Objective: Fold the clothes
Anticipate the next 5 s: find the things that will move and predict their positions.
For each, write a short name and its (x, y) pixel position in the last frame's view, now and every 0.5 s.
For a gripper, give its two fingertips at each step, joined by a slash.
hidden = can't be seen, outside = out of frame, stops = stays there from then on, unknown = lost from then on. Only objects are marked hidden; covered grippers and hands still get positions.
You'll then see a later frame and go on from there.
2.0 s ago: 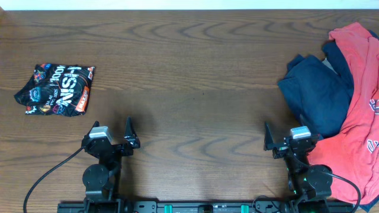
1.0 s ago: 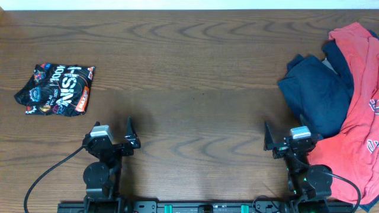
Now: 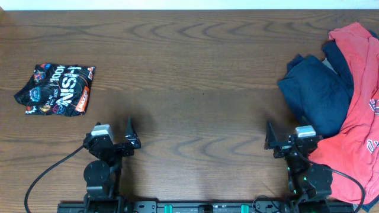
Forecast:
red T-shirt: (357, 121) (357, 121) (357, 121) (357, 122) (353, 115) (331, 84) (290, 91) (274, 93) (274, 93) (275, 93) (220, 66)
navy blue garment: (338, 106) (338, 106) (338, 106) (338, 106) (338, 107) (337, 111) (331, 112) stops
robot's left gripper: (101, 124)/(131, 120) (98, 119)/(129, 114) (98, 117)/(129, 112) (97, 117)/(129, 112) (98, 117)/(129, 112) (97, 117)/(129, 112) (98, 117)/(129, 112) (112, 111)/(140, 105) (163, 120)/(186, 116) (197, 108)/(198, 108) (103, 43)/(112, 37)
robot's right gripper: (269, 122)/(301, 118) (282, 116)/(316, 118) (321, 124)/(351, 143) (332, 134)/(353, 154) (347, 136)/(347, 136) (261, 102)/(261, 102) (182, 111)/(188, 105) (251, 94)/(282, 93) (285, 105)/(316, 113) (284, 109)/(316, 117) (284, 110)/(316, 118)

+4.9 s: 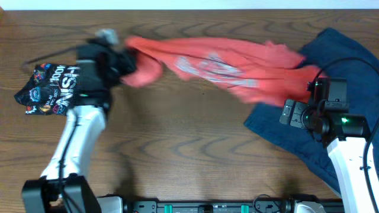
red T-shirt: (230, 67) (180, 62) (173, 62) (172, 65) (165, 77) (163, 79) (161, 83) (156, 88) (153, 91) (152, 92) (147, 96)
navy blue garment: (329, 112) (329, 112) (329, 112) (329, 112) (329, 112) (329, 112) (329, 112) (332, 110) (342, 108) (337, 111) (337, 111)
robot's left gripper: (126, 45)/(127, 45) (131, 89)/(150, 75) (185, 102)/(204, 90) (187, 114)/(187, 114) (127, 137)/(147, 119) (155, 148)/(177, 133) (164, 150)/(164, 149) (131, 151)/(132, 150) (129, 154)/(129, 154) (129, 161)/(130, 161) (118, 159)/(118, 158)
robot's right gripper: (284, 110)/(316, 118) (284, 110)/(316, 118) (284, 111)/(316, 119) (285, 111)/(317, 119) (280, 115)/(310, 123) (279, 116)/(309, 123) (271, 117)/(291, 120) (268, 120)/(270, 120) (310, 92)/(314, 95) (219, 65)/(236, 60) (209, 63)/(223, 59)

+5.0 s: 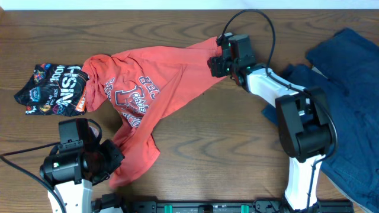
red T-shirt: (147, 96) (153, 88) (156, 87) (156, 87) (156, 87) (156, 87) (156, 87) (156, 86) (157, 86) (166, 89) (174, 92)
robot's left gripper: (118, 159)/(118, 158) (117, 157)/(117, 156) (116, 155)/(116, 154) (115, 152)/(115, 151) (115, 151)/(115, 151) (115, 151)/(115, 151) (115, 151)/(115, 151) (115, 151)/(115, 150) (112, 141)/(113, 141) stops
robot's right gripper: (209, 63)/(223, 59) (211, 49)/(211, 49) (216, 8)/(243, 8) (222, 56)/(240, 61) (215, 58)/(225, 69) (219, 53)/(227, 65) (221, 58)/(226, 64) (224, 58)/(224, 58) (231, 65)/(231, 65) (278, 98)/(278, 98) (272, 112)/(272, 112)

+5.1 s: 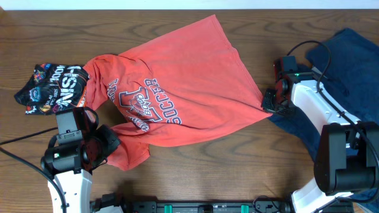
red T-shirt: (176, 92) (176, 92) (176, 92) (185, 84) (210, 82) (203, 87) (195, 36) (188, 41) (196, 71) (189, 87) (185, 83)
robot's left gripper: (113, 140)/(113, 140) (113, 140)/(113, 140) (113, 138)/(114, 138) (94, 94)/(94, 93) (60, 57)/(60, 57) (85, 31)/(86, 31) outside (83, 38)/(83, 37) (118, 107)/(119, 107) (111, 146)/(112, 146) (103, 113)/(104, 112)
robot's right gripper: (270, 109)/(274, 111) (266, 110)/(274, 113) (268, 113)/(268, 113) (321, 54)/(321, 54) (373, 35)/(373, 35) (331, 28)/(331, 28) outside (342, 21)/(342, 21) (303, 104)/(303, 104) (299, 129)/(299, 129) (299, 101)/(299, 101)

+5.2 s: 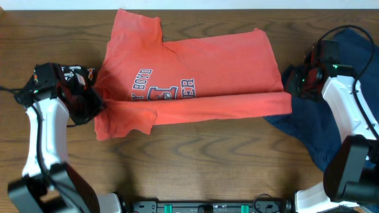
navy blue garment: (337, 111) (337, 111) (337, 111) (337, 111) (337, 111) (337, 111) (337, 111) (337, 111) (343, 113) (354, 115) (352, 115)
robot's left gripper: (104, 106)/(104, 106) (99, 95)/(112, 83) (128, 114)/(150, 103) (136, 122)/(156, 120) (148, 124)/(153, 124) (146, 96)/(147, 96) (129, 94)/(148, 93) (129, 109)/(144, 107) (129, 118)/(144, 115) (128, 122)/(144, 118) (125, 122)/(147, 118)
robot's right gripper: (293, 89)/(293, 89) (279, 72)/(291, 77) (277, 93)/(287, 97) (275, 111)/(282, 113) (275, 111)/(281, 113) (275, 111)/(281, 113) (275, 112)/(281, 114) (294, 95)/(297, 96) (303, 102)/(304, 102) (346, 109)/(352, 114) (293, 82)/(304, 85)

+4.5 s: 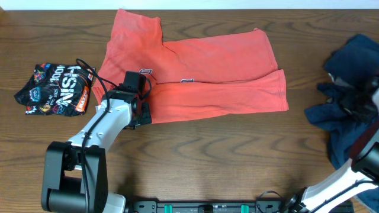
red T-shirt: (185, 75) (185, 75) (185, 75) (185, 75) (185, 75) (185, 75) (185, 75) (185, 75) (201, 81) (214, 86) (214, 86)
robot's left gripper: (128, 122)/(144, 118) (125, 122)/(147, 118) (125, 122)/(147, 118) (125, 122)/(147, 118) (124, 124)/(147, 120) (124, 124)/(147, 120) (124, 124)/(147, 120) (122, 126)/(148, 121) (118, 126)/(145, 119) (123, 128)/(142, 122) (119, 134)/(134, 128)
robot's right gripper: (346, 109)/(352, 114) (293, 82)/(304, 85) (281, 102)/(290, 104) (301, 106)/(306, 108) (357, 115)/(363, 122) (326, 87)/(336, 93) (292, 84)/(304, 87) (275, 102)/(286, 103) (296, 117)/(296, 117) (314, 121)/(314, 121) (314, 121)/(314, 121)

